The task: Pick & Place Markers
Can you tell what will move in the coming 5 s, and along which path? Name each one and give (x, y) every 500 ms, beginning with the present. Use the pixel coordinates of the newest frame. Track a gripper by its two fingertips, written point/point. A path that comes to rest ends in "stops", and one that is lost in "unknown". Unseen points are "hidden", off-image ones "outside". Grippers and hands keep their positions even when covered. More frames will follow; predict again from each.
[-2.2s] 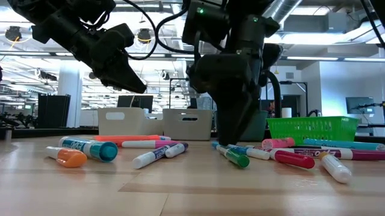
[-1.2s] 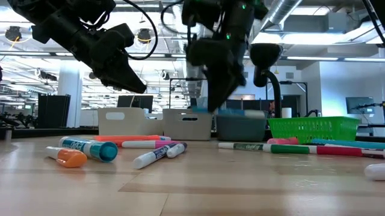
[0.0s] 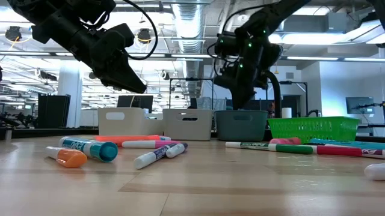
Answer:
green marker: (269, 147) (269, 147) (269, 147) (269, 147) (269, 147) (269, 147) (269, 147) (269, 147) (261, 137) (246, 118) (236, 95)
red marker: (316, 149) (316, 149) (316, 149) (316, 149) (316, 149) (316, 149) (316, 149) (316, 149) (309, 148) (296, 146) (293, 145)
pink highlighter: (285, 142) (285, 142) (285, 142) (285, 142) (285, 142) (285, 142) (285, 142) (285, 142) (280, 141) (271, 141) (254, 140)
teal highlighter: (350, 145) (350, 145) (350, 145) (350, 145) (350, 145) (350, 145) (350, 145) (350, 145) (353, 144) (357, 143) (359, 143)
robot's left gripper: (144, 92)/(145, 90) (144, 92)/(145, 90) (144, 92)/(145, 90) (144, 92)/(145, 90) (144, 92)/(145, 90) (144, 92)/(145, 90) (139, 88)/(136, 84) (132, 103)/(129, 99) (130, 108)/(126, 104) (131, 106)/(127, 102) (133, 104)/(128, 100)
robot's right gripper: (235, 111)/(236, 111) (233, 121)/(235, 121) (235, 125)/(239, 125) (230, 114)/(236, 114) (231, 92)/(234, 95) (246, 95)/(247, 98) (242, 120)/(244, 122) (245, 139)/(248, 139) (247, 159)/(248, 157) (220, 124)/(221, 125) (213, 81)/(213, 80)

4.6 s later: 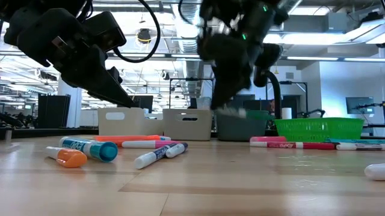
green marker: (242, 113) (233, 88) hidden hidden hidden hidden hidden hidden hidden hidden hidden
pink highlighter: (268, 140) (249, 140) (245, 139) stops
orange highlighter: (127, 140) (127, 140) (127, 140) (127, 140) (128, 140) (132, 141) (141, 136) (149, 111) (160, 88) (170, 69) (174, 66)
white marker with pink cap: (151, 144) (151, 144) (151, 144) (151, 144) (151, 144) (156, 144) (169, 146) stops
robot's left gripper: (132, 106)/(127, 102) (133, 104)/(128, 100) (133, 104)/(129, 100) (134, 103)/(129, 99) (129, 115)/(126, 112) (119, 145)/(118, 146) (120, 145)/(119, 146) (138, 106)/(138, 104) (152, 87)/(155, 85) (165, 69)/(167, 67) (166, 68)/(169, 66)
robot's right gripper: (214, 109)/(215, 109) (216, 87)/(217, 86) (224, 124)/(225, 124) (224, 131)/(227, 131) (218, 120)/(223, 119) (223, 99)/(227, 98) (223, 36)/(226, 36) (230, 44)/(231, 46) (230, 61)/(230, 63) (225, 56)/(226, 58) (221, 51)/(222, 54)

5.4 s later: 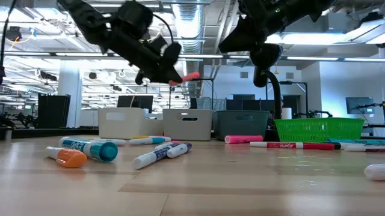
orange highlighter: (184, 79) (185, 94) (188, 107) hidden hidden hidden hidden hidden hidden hidden hidden
robot's left gripper: (178, 83)/(181, 82) (178, 100)/(182, 98) (178, 112)/(181, 111) (178, 109)/(183, 107) (189, 72)/(193, 69) (192, 62)/(196, 59) (190, 65)/(193, 62) (187, 69)/(191, 66) stops
robot's right gripper: (219, 49)/(220, 51) (227, 61)/(228, 64) (228, 59)/(228, 61) (227, 58)/(228, 61) (228, 57)/(228, 60) (235, 79)/(235, 82) (312, 80)/(312, 83) outside outside outside (375, 129)/(377, 125)

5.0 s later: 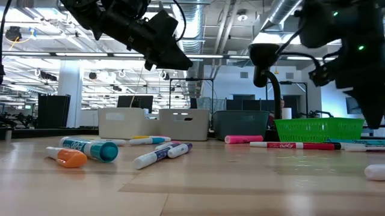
magenta marker: (375, 148) (375, 148) (378, 150) (383, 152) hidden hidden hidden hidden hidden hidden hidden
teal highlighter: (359, 143) (358, 143) (352, 143) (336, 144) (325, 144) (316, 132) (298, 98) (294, 66) (296, 83) (257, 80) (219, 66)
robot's left gripper: (188, 68)/(191, 65) (189, 67)/(192, 65) (188, 68)/(191, 66) (188, 69)/(191, 66) (188, 68)/(191, 66) (189, 67)/(192, 65) (196, 38)/(194, 33) (197, 39)/(195, 34) (196, 40)/(195, 35) (183, 39)/(182, 35) (171, 24)/(170, 20)
robot's right gripper: (377, 128)/(379, 124) (364, 145)/(367, 139) (362, 149)/(363, 145) (332, 147)/(335, 146) (359, 147)/(359, 144) (357, 150)/(357, 149) (321, 88)/(321, 90) (312, 68)/(316, 68) (317, 90)/(320, 89) (272, 93)/(276, 93) (220, 74)/(223, 77)

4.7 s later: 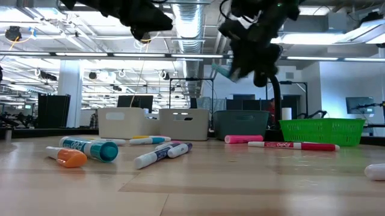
teal highlighter: (226, 73) (213, 61) (196, 89) (188, 116) hidden hidden hidden hidden hidden hidden hidden
robot's left gripper: (172, 28)/(172, 24) (170, 32)/(171, 29) (170, 34)/(171, 31) (170, 36)/(170, 33) (169, 38)/(169, 35) (162, 54)/(162, 51) (162, 53)/(163, 50) (161, 47)/(162, 42) stops
robot's right gripper: (229, 79)/(233, 82) (214, 68)/(217, 72) (196, 98)/(199, 101) (190, 115)/(195, 117) (194, 111)/(198, 113) (207, 69)/(211, 73) (273, 20)/(273, 39) outside outside outside outside

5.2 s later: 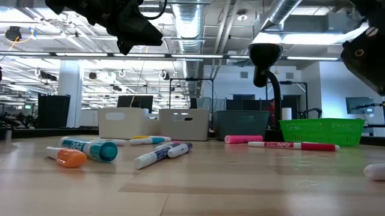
magenta marker: hidden hidden (315, 69) (260, 77) (242, 85) hidden hidden hidden hidden hidden hidden
robot's left gripper: (162, 43)/(162, 39) (162, 42)/(162, 38) (162, 42)/(162, 38) (152, 37)/(152, 35) (151, 41)/(151, 39) (150, 41)/(151, 38) (150, 41)/(151, 38) (139, 66)/(139, 63) (105, 108)/(104, 106) (102, 114)/(100, 111) (95, 142)/(92, 142)
robot's right gripper: outside outside (278, 55)/(280, 56) (236, 66)/(237, 66) (232, 86)/(234, 86) (231, 120)/(232, 120) (229, 119)/(234, 119) (220, 103)/(226, 103) (220, 58)/(224, 60) (225, 52)/(225, 54) (220, 52)/(219, 55)

